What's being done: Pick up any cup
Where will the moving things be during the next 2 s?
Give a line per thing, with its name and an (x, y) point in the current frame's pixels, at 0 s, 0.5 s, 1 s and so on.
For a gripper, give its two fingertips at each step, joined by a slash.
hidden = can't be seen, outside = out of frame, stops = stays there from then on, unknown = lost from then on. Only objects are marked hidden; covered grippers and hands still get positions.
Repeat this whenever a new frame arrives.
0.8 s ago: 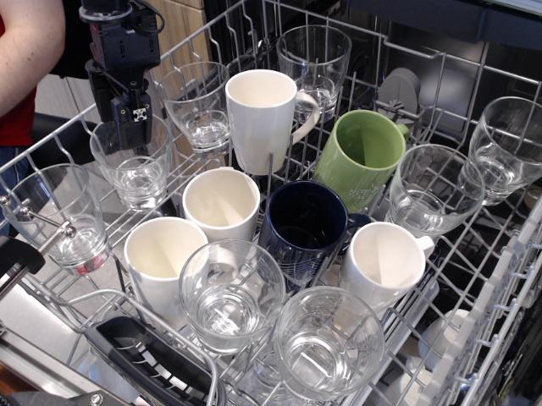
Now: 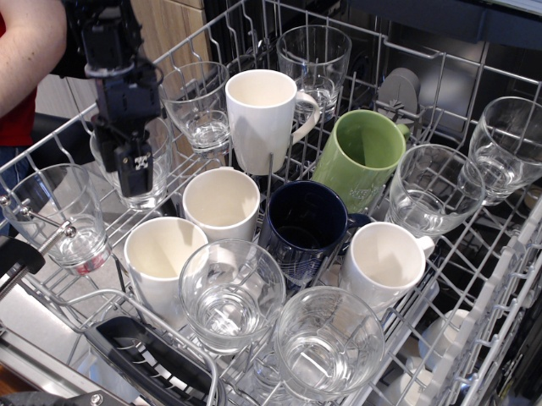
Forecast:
black robot gripper: (136, 194)/(111, 169) (140, 221)/(114, 195) (147, 251)/(122, 223) (147, 261)/(128, 238) (143, 256)/(134, 244)

